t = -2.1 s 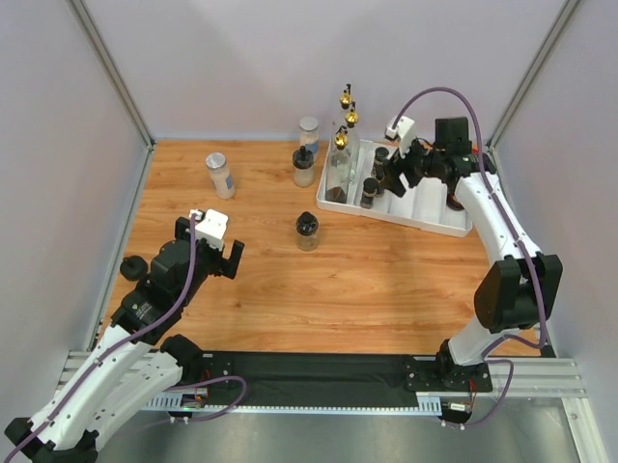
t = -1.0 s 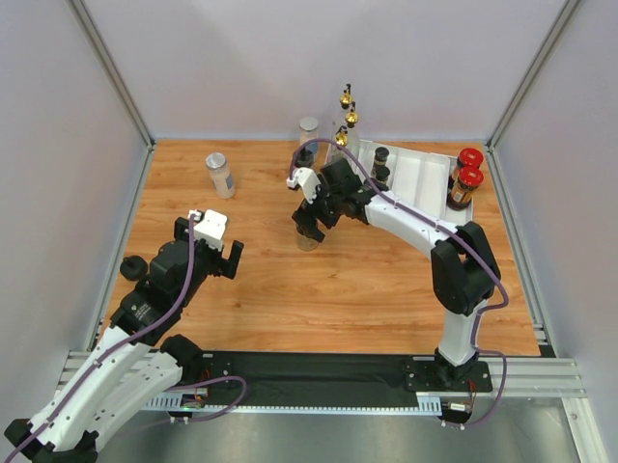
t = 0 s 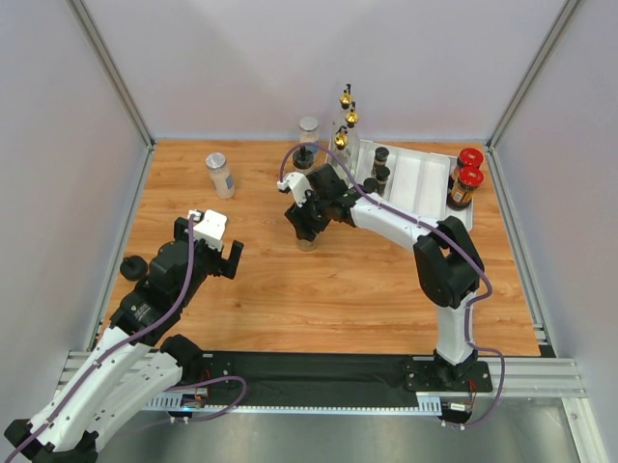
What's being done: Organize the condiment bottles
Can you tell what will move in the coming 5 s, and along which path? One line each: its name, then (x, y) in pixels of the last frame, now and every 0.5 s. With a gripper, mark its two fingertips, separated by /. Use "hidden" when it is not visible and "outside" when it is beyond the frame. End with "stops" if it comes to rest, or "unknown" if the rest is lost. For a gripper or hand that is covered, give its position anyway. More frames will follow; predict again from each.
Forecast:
black-lidded jar of brown spice: (307, 232) (323, 240) (362, 228) (396, 205) (416, 181) (414, 162) stops
robot's right gripper: (300, 235)/(311, 220) (320, 248)/(325, 229) (367, 235)/(376, 219) (409, 210)/(423, 197) (413, 176)/(428, 167) (411, 158)/(428, 152) (412, 155)/(429, 150) (407, 159)/(423, 154) (404, 166)/(429, 157) (412, 170)/(441, 157) (388, 225)/(412, 206)

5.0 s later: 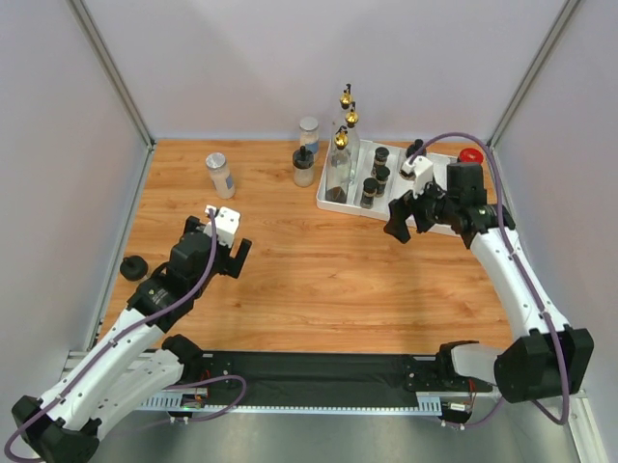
black-lidded clear jar: (138, 271) (138, 271) (138, 271) (138, 271) (140, 273) (142, 274) (156, 263) (214, 248) (291, 247) (347, 230) (384, 210)
robot's left gripper: (205, 235)/(239, 249) (204, 231)/(239, 242) (173, 254)/(208, 243) (153, 289)/(177, 262) (138, 287)/(156, 260) (127, 282)/(142, 258) (130, 269)/(144, 249) (196, 236)/(216, 227) (282, 237)/(298, 248) (348, 208)/(362, 225) (384, 196)/(397, 213)
robot's right gripper: (386, 228)/(410, 208) (382, 251)/(404, 230) (383, 249)/(404, 228) (383, 249)/(405, 227) (385, 248)/(407, 226) (385, 248)/(407, 226) (385, 248)/(408, 225) (386, 248)/(408, 225) (392, 244)/(418, 222) (428, 216)/(464, 207) (436, 209)/(474, 204)

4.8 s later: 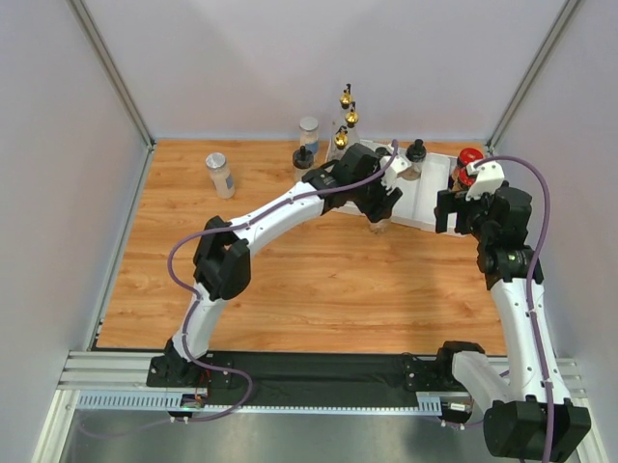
black-lidded clear jar: (380, 214) (394, 202) (403, 194) stops
robot's left gripper: (378, 198)/(391, 215) (391, 187)/(405, 203) (400, 177)/(415, 192) (398, 182)/(414, 196) (398, 183)/(415, 196) (399, 180)/(418, 195) (401, 171)/(421, 187) (376, 170)/(395, 195) (279, 200)/(304, 226) (234, 238)/(261, 261) (228, 241)/(256, 263)
robot's right gripper: (436, 209)/(474, 203) (438, 209)/(476, 203) (438, 209)/(477, 203) (438, 209)/(477, 203) (439, 208)/(477, 203) (439, 208)/(477, 204) (439, 209)/(477, 204) (430, 216)/(465, 204) (405, 252)/(425, 225) (410, 255)/(414, 232) (401, 224)/(404, 215)

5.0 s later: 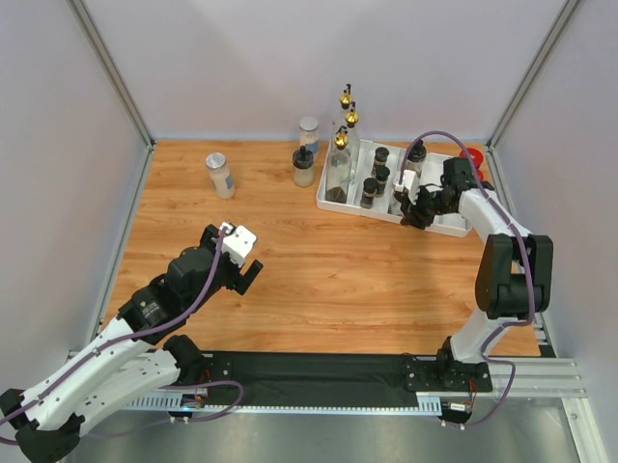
black-lidded clear jar: (403, 199) (403, 192) (404, 186) (406, 181) stops
robot's left gripper: (228, 241)/(256, 263) (226, 241)/(255, 262) (226, 241)/(254, 262) (225, 241)/(254, 262) (224, 240)/(253, 261) (199, 234)/(233, 249) (157, 235)/(198, 238) (160, 234)/(200, 238) stops
robot's right gripper: (401, 222)/(404, 213) (403, 202)/(408, 192) (402, 201)/(413, 186) (393, 219)/(405, 197) (371, 250)/(378, 223) (320, 237)/(326, 206) (269, 195)/(292, 172) (281, 174)/(308, 160) (296, 162)/(323, 152) (293, 168)/(319, 159) (295, 161)/(315, 155)

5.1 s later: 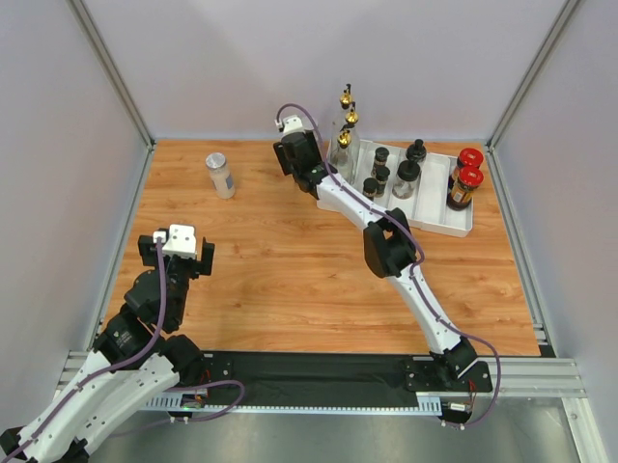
black-lidded jar of white powder: hidden (298, 180) (297, 204) (310, 227) (345, 245) (391, 234) (402, 207) (403, 198) (404, 194) (404, 199) (404, 200)
robot's right gripper: (293, 160)/(313, 153) (285, 171)/(303, 162) (287, 198)/(302, 186) (296, 227)/(307, 212) (331, 248)/(340, 230) (384, 224)/(400, 211) (394, 195)/(411, 184) (394, 191)/(411, 180) (395, 191)/(411, 180) (395, 198)/(411, 187) (397, 195)/(423, 178)

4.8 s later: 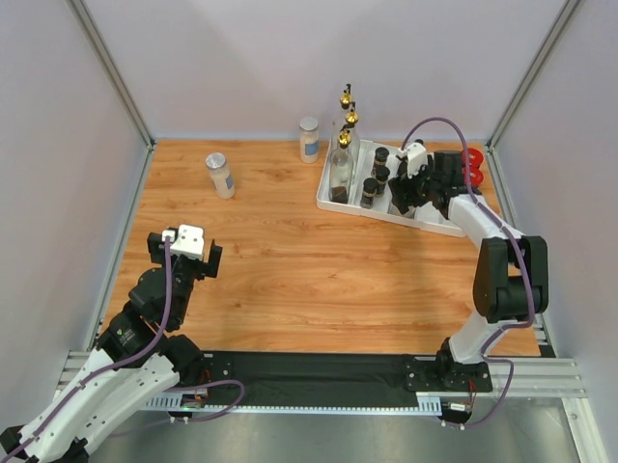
silver-lidded shaker with blue label: (220, 176) (220, 176) (220, 176) (220, 176) (220, 176) (220, 176) (220, 176) (220, 176) (220, 176) (223, 176) (245, 192)
robot's left gripper: (175, 231)/(213, 239) (178, 231)/(216, 239) (187, 229)/(224, 240) (201, 224)/(238, 236) (198, 223)/(232, 222) (208, 224)/(239, 217) (212, 212)/(242, 204) (208, 181)/(237, 175) (207, 175)/(231, 173) (212, 172)/(232, 173) (231, 187)/(250, 190)
robot's right gripper: (393, 201)/(417, 185) (399, 200)/(425, 180) (392, 212)/(418, 192) (391, 220)/(416, 201) (392, 222)/(417, 202) stops

